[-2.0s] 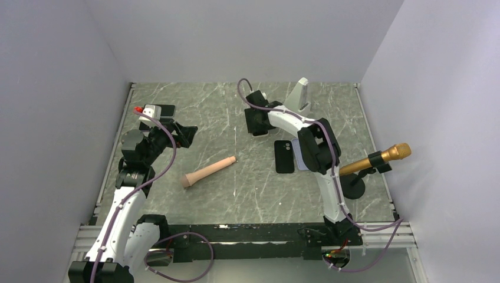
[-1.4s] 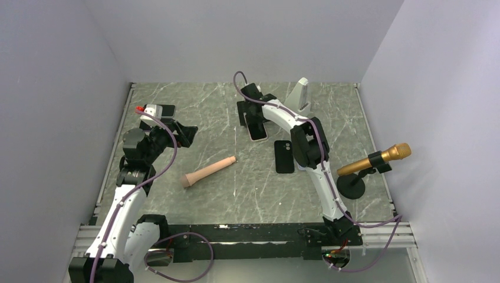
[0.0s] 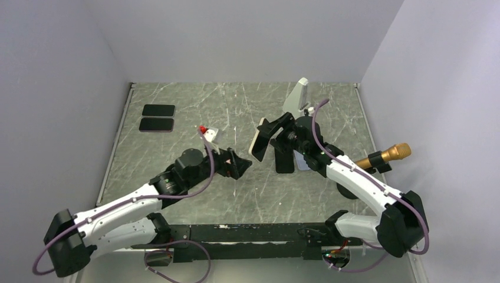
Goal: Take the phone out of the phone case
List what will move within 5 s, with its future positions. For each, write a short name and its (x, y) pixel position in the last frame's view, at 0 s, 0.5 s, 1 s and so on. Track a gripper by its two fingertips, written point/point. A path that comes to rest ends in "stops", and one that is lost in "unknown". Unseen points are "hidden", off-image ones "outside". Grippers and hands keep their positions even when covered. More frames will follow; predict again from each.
black smartphone: (259, 140) (259, 138) (252, 140) (250, 144) (255, 151) (256, 155) (257, 157) (258, 158) (255, 159) (252, 158) (250, 146)
beige phone case: (259, 140) (259, 138) (252, 140) (250, 144) (255, 151) (256, 155) (257, 157) (258, 158) (255, 159) (252, 158) (250, 146)
robot's left gripper: (233, 153)/(251, 161) (250, 150)/(256, 152) (246, 149)/(248, 150) (241, 157)/(242, 158) (244, 161)/(244, 161) (233, 154)/(237, 158) (237, 165)/(237, 169) (239, 168)/(239, 170) (238, 176)/(236, 178) (238, 174)/(236, 176) (234, 155)/(236, 162)
robot's right gripper: (260, 128)/(269, 139) (260, 128)/(267, 140) (253, 132)/(268, 139) (265, 142)/(269, 141) (265, 144)/(265, 144) (268, 148)/(268, 147) (269, 148)/(269, 148) (270, 149)/(269, 148) (264, 152)/(263, 151) (256, 141)/(255, 142) (259, 140)/(258, 141)

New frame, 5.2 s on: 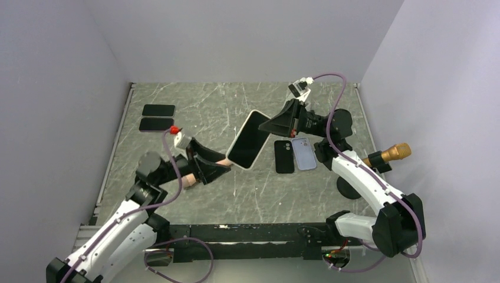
black smartphone: (249, 140) (242, 119) (241, 120) (241, 119) (241, 117) (243, 115) (245, 117) (245, 120) (245, 122) stops
beige phone case: (249, 140) (242, 119) (241, 120) (241, 119) (241, 117) (243, 115) (245, 117) (245, 120) (245, 122) stops
robot's left gripper: (226, 156)/(231, 167) (231, 149)/(234, 158) (230, 142)/(232, 146) (232, 140)/(232, 141) (230, 137)/(231, 138) (233, 138)/(234, 140) (224, 137)/(229, 148) (222, 143)/(224, 152) (228, 148)/(230, 150) (229, 144)/(230, 146) (230, 144)/(232, 144)
robot's right gripper: (259, 126)/(258, 126) (254, 110)/(254, 110) (252, 111)/(252, 112) (253, 111)/(252, 112) (254, 110)/(253, 111) (256, 109)/(255, 110) (261, 109)/(260, 111) (257, 112)/(257, 113) stops

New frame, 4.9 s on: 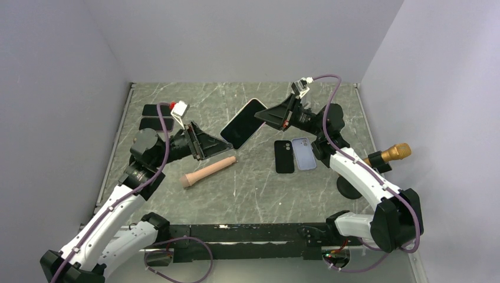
black smartphone: (244, 124) (243, 129) (244, 134) (231, 127) (218, 119) (213, 116) (212, 116) (212, 115) (213, 116) (200, 122) (171, 127)
beige phone case: (244, 124) (243, 129) (244, 134) (231, 127) (218, 119) (213, 116) (212, 116) (209, 108) (204, 89) (225, 96) (251, 125)
robot's left gripper: (230, 144)/(232, 144) (232, 142)/(235, 142) (237, 152)/(238, 152) (235, 152)/(235, 152) (220, 137)/(220, 137) (218, 133)/(218, 133) (218, 131)/(218, 131) (217, 130)/(217, 129) (219, 133)/(219, 133) (205, 135)/(205, 135) (181, 136)/(181, 135)
robot's right gripper: (255, 114)/(255, 115) (251, 119)/(251, 119) (249, 123)/(249, 123) (246, 124)/(246, 123) (248, 128)/(248, 129) (235, 136)/(234, 137) (225, 138)/(225, 139) (218, 132)/(218, 133) (209, 108)/(209, 109) (228, 110)/(230, 111) (253, 141)/(255, 141)

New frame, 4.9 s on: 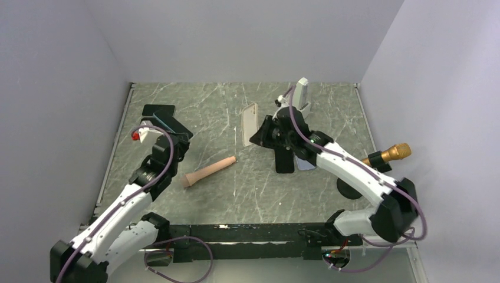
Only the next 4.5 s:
black smartphone: (173, 126) (156, 139) (148, 147) (152, 144) (156, 141) stops
beige phone case: (250, 124) (257, 126) (261, 128) (261, 131) (257, 136) (259, 145) (261, 151) (261, 155) stops
robot's left gripper: (183, 135)/(184, 133) (160, 148)/(160, 147) (161, 149)/(161, 148) (163, 143)/(163, 141) (170, 147)/(165, 129) (170, 159)/(167, 138) (187, 155)/(199, 142) (194, 163)/(208, 157) (182, 145)/(199, 141) (124, 121)/(150, 124)
robot's right gripper: (251, 139)/(254, 140) (262, 144)/(264, 144) (262, 146)/(264, 146) (262, 149)/(265, 149) (260, 151)/(262, 152) (258, 159)/(260, 159) (263, 163)/(265, 164) (264, 164)/(266, 166) (266, 149)/(284, 153) (313, 115)/(338, 117)

